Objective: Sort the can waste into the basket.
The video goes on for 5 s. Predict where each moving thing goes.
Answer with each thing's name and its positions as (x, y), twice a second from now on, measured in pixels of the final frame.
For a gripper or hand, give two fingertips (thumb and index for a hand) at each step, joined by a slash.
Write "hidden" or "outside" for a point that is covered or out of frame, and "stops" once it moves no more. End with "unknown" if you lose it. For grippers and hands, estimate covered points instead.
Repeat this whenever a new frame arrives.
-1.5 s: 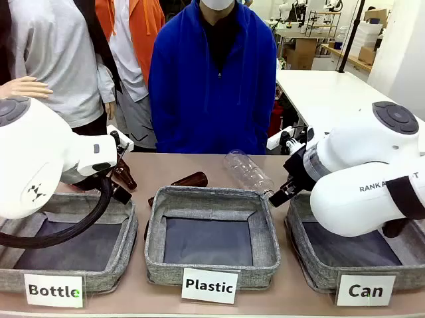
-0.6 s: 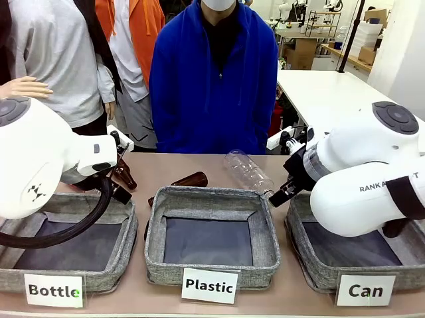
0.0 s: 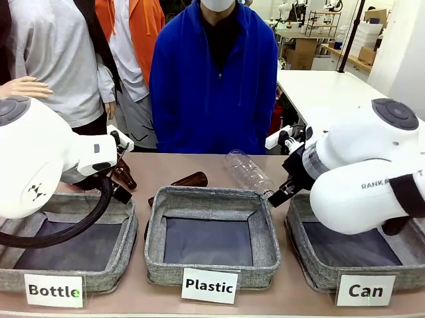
brown glass bottle: (120, 170) (120, 170) (120, 170) (120, 170) (120, 170) (120, 170) (120, 170) (123, 160) (96, 182) (82, 220) (76, 239)
hand on the left: outside outside outside outside (169, 152)/(163, 154) (139, 138)/(132, 142) (131, 166)/(120, 174) (131, 152)/(118, 164) (102, 170)/(85, 185) (103, 186)/(87, 202) (118, 170)/(109, 182)
robot's left gripper: (127, 202)/(104, 186) (116, 189)/(97, 185) outside outside outside outside outside outside outside outside outside
robot's right gripper: (291, 186)/(269, 202) (316, 172)/(298, 171) outside outside outside outside (366, 171)/(336, 164) (362, 171)/(333, 164) (328, 177)/(302, 174) (323, 179)/(297, 177) (319, 175)/(292, 173)

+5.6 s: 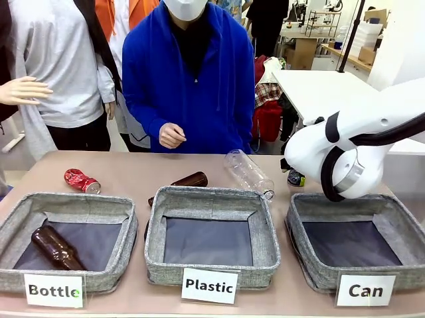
brown glass bottle: (58, 250) (62, 248) (72, 245) (73, 245) (70, 246) stops
large clear plastic bottle: (249, 174) (249, 174) (249, 174) (249, 174) (249, 174) (247, 170) (231, 158) (222, 189) (212, 220) (207, 238) (207, 238)
dented black can: (299, 166) (299, 166) (299, 166) (298, 165) (295, 162) (299, 157) (324, 166) (363, 166) (401, 166) (414, 179) (388, 214)
hand on the left: (184, 136)/(185, 140) (185, 136)/(187, 141) (188, 138)/(189, 142) (215, 142)/(214, 152) (249, 149)/(244, 167) (245, 152)/(240, 167) (225, 138)/(222, 151) (215, 163)/(214, 177) (206, 188)/(206, 203) (200, 203)/(201, 219) outside
robot's right gripper: (309, 172)/(283, 170) (311, 177)/(286, 174) (312, 172)/(286, 169) (297, 164)/(289, 163) (294, 166)/(293, 166) (296, 146)/(285, 145) (354, 179)/(344, 178) outside outside (424, 178)/(417, 192) outside/(419, 194)

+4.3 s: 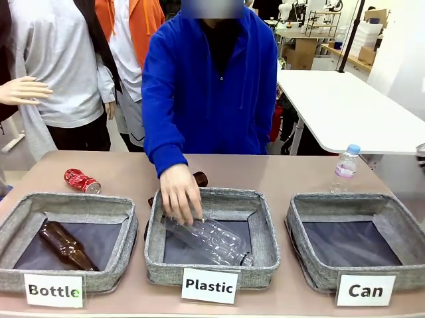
brown glass bottle: (180, 188) (180, 188) (180, 188) (180, 188) (180, 188) (180, 188) (180, 188) (180, 188) (178, 181) (148, 173) (114, 200)
dented black can: (424, 166) (399, 200) (373, 234) (363, 248) stops
hand on the left: (200, 203)/(201, 219) outside outside outside outside outside outside (193, 176)/(197, 186) (190, 170)/(194, 183) (159, 164)/(158, 180) (128, 194)/(113, 213)
robot's left gripper: outside outside outside outside outside outside outside (43, 139)/(14, 151) (46, 141)/(18, 153) (84, 151)/(58, 157) outside
robot's right gripper: outside (420, 183)/(414, 197) (421, 181)/(416, 184) outside outside outside stops

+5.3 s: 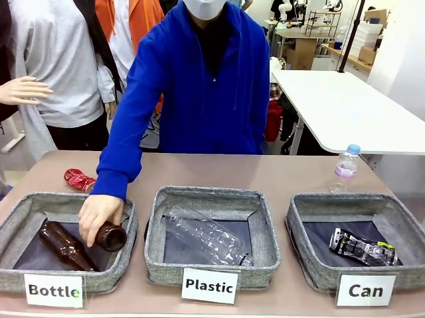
brown glass bottle: (67, 246) (58, 251) (61, 249) (67, 246) stops
brown glass bottle: (100, 229) (95, 234) stops
small water bottle with blue cap: (345, 170) (345, 170) (345, 170) (345, 170) (345, 170) (345, 170) (345, 170) (345, 170) (343, 169) (325, 163) (262, 154)
hand on the left: (116, 224)/(90, 246) (119, 198)/(104, 210) (142, 166)/(133, 170) outside outside outside outside outside outside outside outside
hand on the right: outside outside outside outside outside outside outside outside (330, 159)/(363, 151) (314, 173)/(334, 170) (253, 166)/(263, 162)
robot's left gripper: outside outside outside (24, 139)/(6, 143) (87, 147)/(62, 146) (86, 149)/(61, 149) (95, 171)/(90, 160) (84, 166)/(96, 147) (84, 167)/(96, 148) (74, 179)/(90, 162) (64, 193)/(85, 180)

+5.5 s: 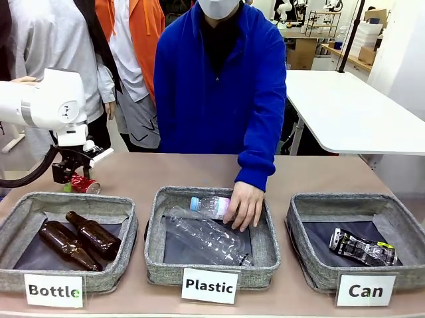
small water bottle with blue cap: (220, 208) (226, 220) stops
crushed red can: (81, 183) (80, 178) (76, 163) (62, 154) (26, 169) (48, 163) (165, 141) (295, 157) (362, 204) (367, 210) (347, 249)
hand on the right: (224, 221)/(234, 228) (247, 152)/(250, 158) outside outside outside outside outside outside outside outside outside
robot's left gripper: (71, 190)/(84, 182) (74, 190)/(83, 184) (83, 182)/(87, 179) (67, 163)/(72, 159) (29, 191)/(37, 184) (38, 188)/(45, 182) (186, 152)/(189, 145) (305, 172)/(308, 165) (364, 227)/(367, 220) (363, 228)/(369, 216) (364, 231)/(376, 206)

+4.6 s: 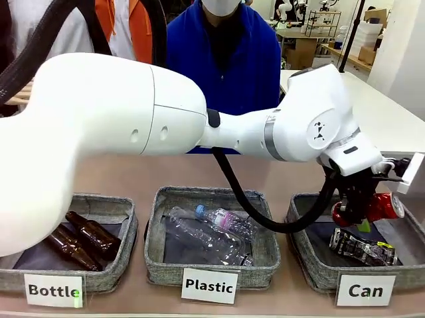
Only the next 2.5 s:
crushed red can: (367, 210) (341, 259) stops
robot's left gripper: (362, 232)/(371, 214) (366, 227)/(374, 205) (355, 216)/(361, 187) (307, 189)/(301, 166) (173, 143)/(167, 140) (79, 119)/(84, 134)
robot's right gripper: outside outside outside outside (387, 198)/(385, 174) (344, 161)/(351, 121)

